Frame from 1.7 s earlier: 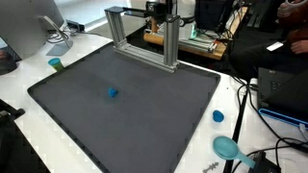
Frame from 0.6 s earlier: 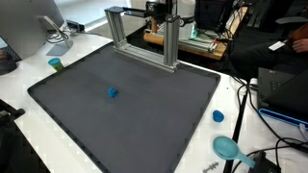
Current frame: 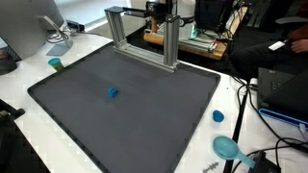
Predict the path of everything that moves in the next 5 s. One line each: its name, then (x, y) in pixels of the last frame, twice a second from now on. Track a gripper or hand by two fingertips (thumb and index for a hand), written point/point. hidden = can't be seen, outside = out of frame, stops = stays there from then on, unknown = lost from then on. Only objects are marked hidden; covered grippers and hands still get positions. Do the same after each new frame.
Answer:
gripper: outside outside outside outside outside (145, 2)/(159, 4) (145, 3)/(160, 5) (146, 3)/(161, 6) (148, 6)/(161, 8) stops

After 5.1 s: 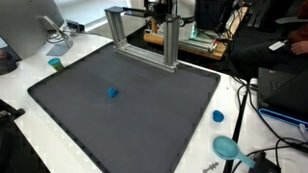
wooden roller with handle: (154, 33) (154, 33) (154, 33) (154, 33) (154, 32) (154, 32) (154, 32) (154, 32) (141, 30) (108, 30) (97, 49)
white VR controller: hidden hidden hidden hidden hidden hidden hidden hidden (294, 4) (283, 27) (291, 11)
hand on the left: outside outside outside outside outside outside outside outside (288, 4)/(282, 8) (280, 26)/(271, 31) (287, 10)/(280, 14)
gripper: (146, 6)/(159, 9) (146, 6)/(159, 10) (148, 8)/(158, 10) (148, 8)/(158, 10) (149, 7)/(160, 10) (149, 7)/(158, 10) (149, 7)/(159, 9) (149, 7)/(157, 8) (139, 1)/(147, 3) outside (88, 24)/(91, 27)

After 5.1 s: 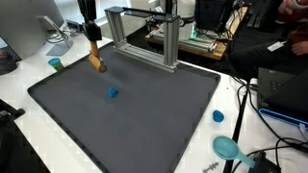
wooden roller with handle: (96, 55) (100, 60) (104, 72) (106, 75) (108, 77) (110, 79) (111, 80) (107, 78) (103, 75) (104, 79) (105, 79)
white VR controller: (295, 3) (306, 5) hidden hidden (306, 12) (306, 16) hidden hidden (306, 9) (305, 9) (304, 13)
hand on the left: (290, 2)/(284, 7) (303, 5)/(298, 9) (306, 9)/(304, 14) (305, 10)/(300, 15) (303, 10)/(297, 15) (301, 15)/(296, 20) outside outside (300, 8)/(294, 13) (300, 7)/(294, 12) (298, 11)/(292, 17)
gripper: (89, 28)/(92, 31) (93, 34)/(96, 37) (97, 48)/(102, 52) (100, 53)/(106, 57) (102, 56)/(108, 60) (103, 58)/(109, 62) (104, 59)/(110, 63) (101, 52)/(107, 57) (96, 52)/(102, 56) (98, 56)/(103, 60) (97, 56)/(103, 60)

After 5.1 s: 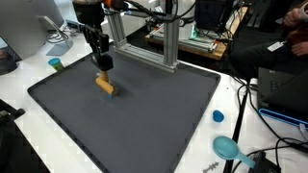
white VR controller: (304, 14) (302, 15) (301, 18) (303, 15) (306, 7) (305, 10) (303, 15) (302, 12) (298, 12) (300, 14) (300, 17)
hand on the left: (297, 12)/(291, 18) (295, 14)/(289, 19) (295, 16)/(289, 21) (299, 14)/(293, 19) (302, 6)/(296, 12) (299, 9)/(294, 14) (297, 13)/(291, 19) (297, 11)/(290, 16) (294, 11)/(287, 16) (295, 12)/(288, 17) (296, 15)/(289, 20)
gripper: (97, 56)/(103, 61) (96, 59)/(102, 64) (97, 59)/(102, 63) (99, 60)/(104, 64) (100, 59)/(105, 64) (95, 57)/(102, 61) (93, 56)/(99, 61) (93, 59)/(99, 64) (93, 60)/(97, 64) (91, 59)/(96, 63) (94, 60)/(98, 65)

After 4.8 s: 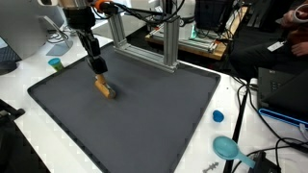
wooden roller with handle: (103, 82) (103, 82) (103, 84) (103, 85) (108, 81) (116, 79) (113, 80) (111, 76) (110, 77) stops
white VR controller: (299, 16) (300, 19) (302, 23) (305, 26) (306, 23) (306, 14) hidden (305, 4) (300, 9) (296, 14) (296, 17)
hand on the left: (295, 14)/(288, 19) (297, 18)/(290, 22) (299, 21)/(292, 26) (301, 23)/(295, 29) (304, 19)/(298, 25) (305, 13)/(300, 18) outside (299, 3)/(294, 8) (294, 9)/(287, 15) (290, 14)/(282, 20) (291, 17)/(282, 22)
gripper: (93, 60)/(97, 64) (95, 60)/(99, 65) (97, 60)/(101, 65) (96, 63)/(100, 68) (99, 60)/(104, 65) (105, 62)/(110, 66) (104, 61)/(110, 65) (101, 52)/(108, 57) (96, 51)/(102, 55) (98, 60)/(104, 64) (96, 58)/(103, 62)

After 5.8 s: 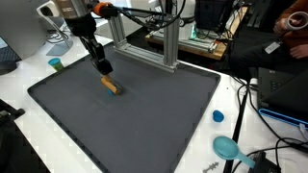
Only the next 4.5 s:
wooden roller with handle: (109, 80) (109, 81) (109, 82) (109, 82) (110, 82) (111, 82) (111, 83) (109, 84) (107, 86) (106, 87)
white VR controller: (295, 22) (296, 26) (297, 30) (300, 32) (305, 32) (303, 29) (302, 29) (301, 28) (300, 28) (299, 31)
hand on the left: (292, 21)/(282, 25) (293, 25)/(284, 30) (294, 29)/(285, 34) (297, 32)/(289, 37) (301, 31)/(294, 36) (298, 29)/(292, 35) (296, 29)/(289, 35) (295, 29)/(288, 35) stops
gripper: (97, 61)/(102, 65) (97, 62)/(102, 67) (97, 63)/(102, 68) (97, 64)/(102, 67) (99, 64)/(104, 68) (100, 64)/(106, 68) (99, 65)/(105, 69) (98, 66)/(104, 70) (96, 67)/(102, 71) (95, 68)/(101, 72)

